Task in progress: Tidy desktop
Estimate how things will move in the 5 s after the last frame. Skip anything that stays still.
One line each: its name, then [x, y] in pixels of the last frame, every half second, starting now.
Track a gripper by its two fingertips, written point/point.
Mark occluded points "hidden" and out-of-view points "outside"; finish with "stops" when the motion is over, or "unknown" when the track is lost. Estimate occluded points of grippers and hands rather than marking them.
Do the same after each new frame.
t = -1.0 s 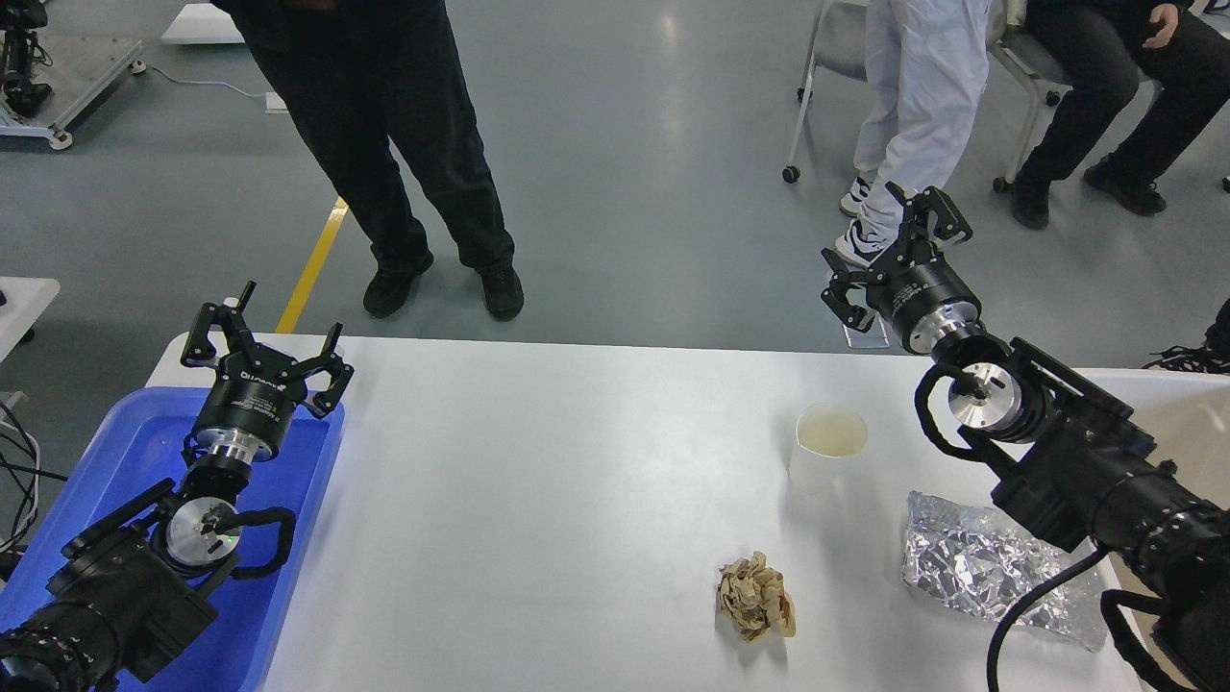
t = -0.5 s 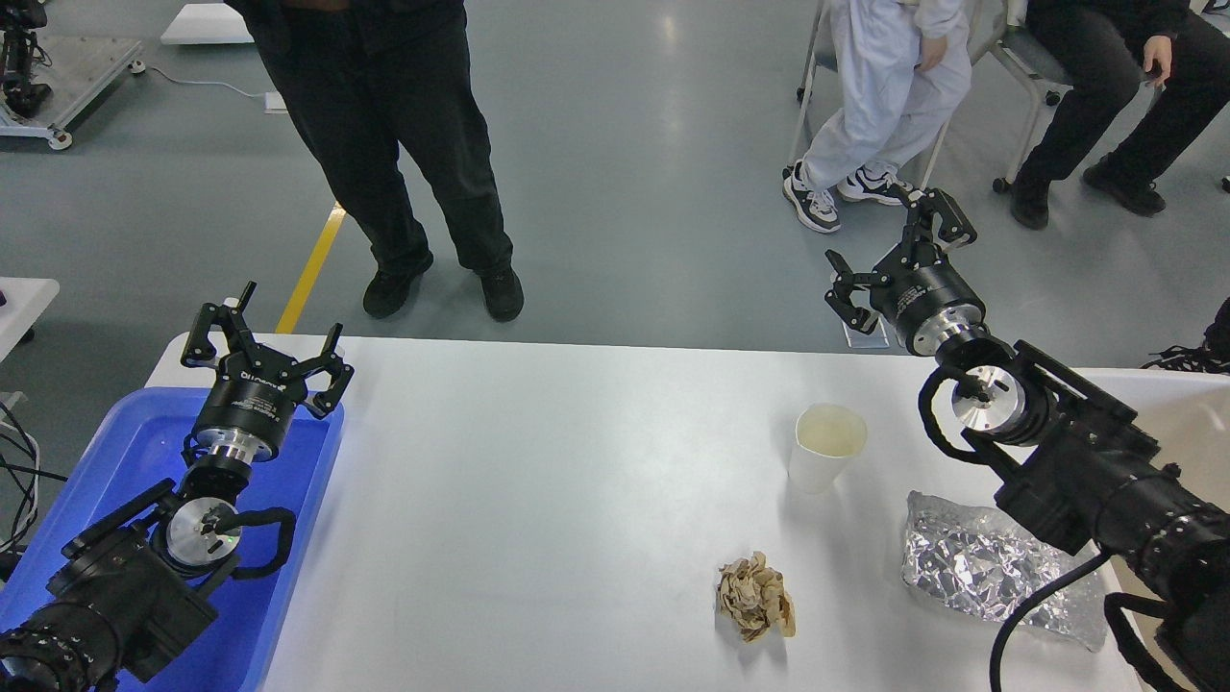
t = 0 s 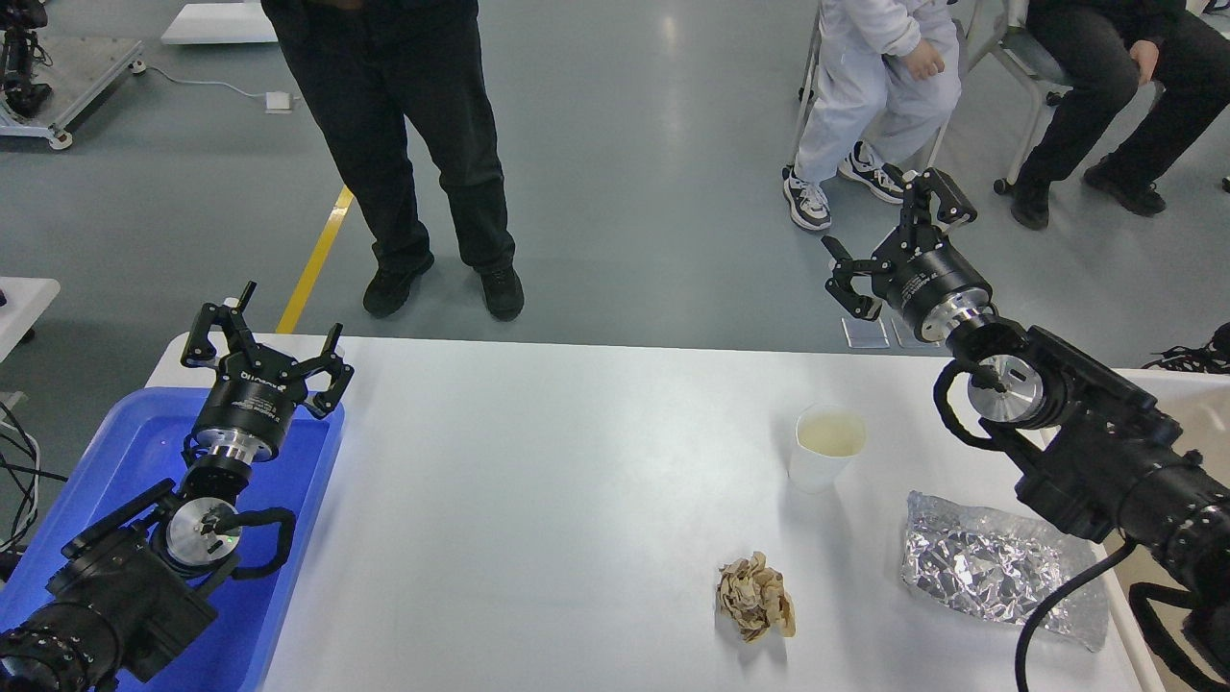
white paper cup: [826, 448] [826, 448] [826, 448] [826, 448] [826, 448] [826, 448] [823, 446] [813, 441] [814, 425] [861, 339] [990, 282]
robot's right gripper: [898, 163]/[840, 228] [802, 201]/[781, 273] [780, 289]/[810, 334] [821, 349]/[871, 366] [829, 387]/[881, 395] [824, 419]/[878, 417] [811, 419]/[829, 417] [823, 426]/[823, 426] [824, 406]/[824, 406] [861, 324]/[861, 324] [990, 231]/[990, 231]

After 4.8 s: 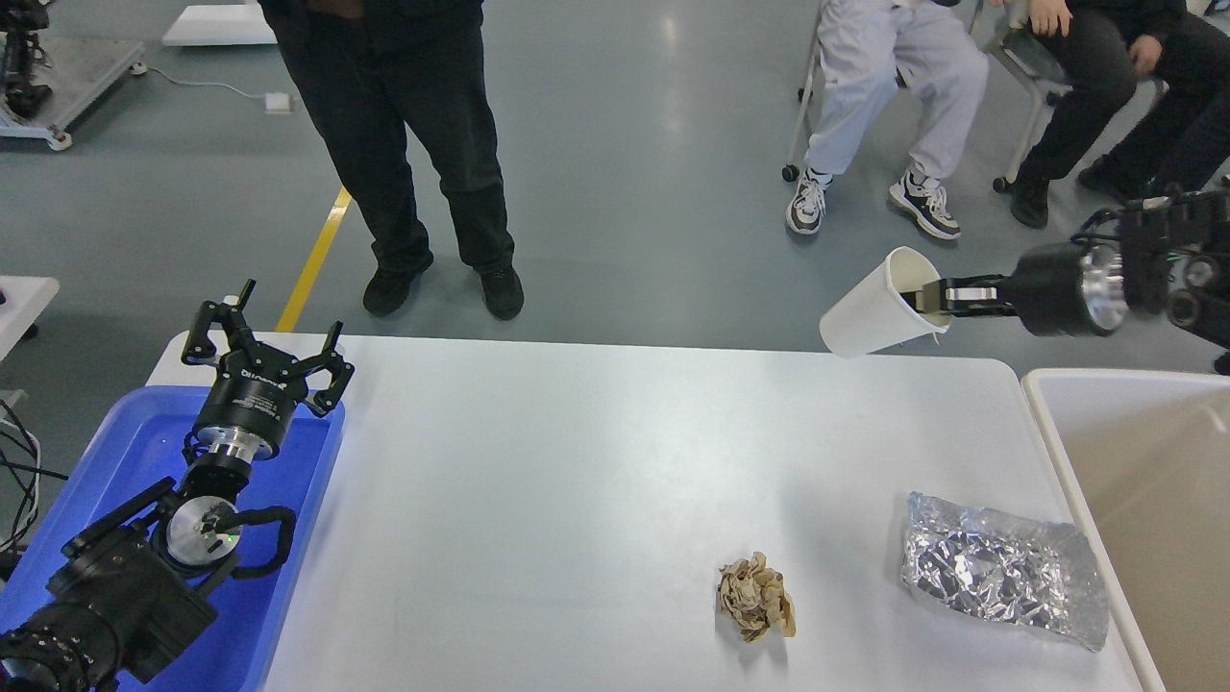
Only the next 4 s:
white paper cup: [884, 306] [1104, 256] hidden [1224, 471] [1217, 489] hidden hidden hidden hidden
robot's right gripper: [904, 276]/[904, 276] [1140, 223]/[1140, 223] outside outside outside outside outside/[1218, 481] [1092, 230]/[1030, 292] [870, 169]/[810, 232]

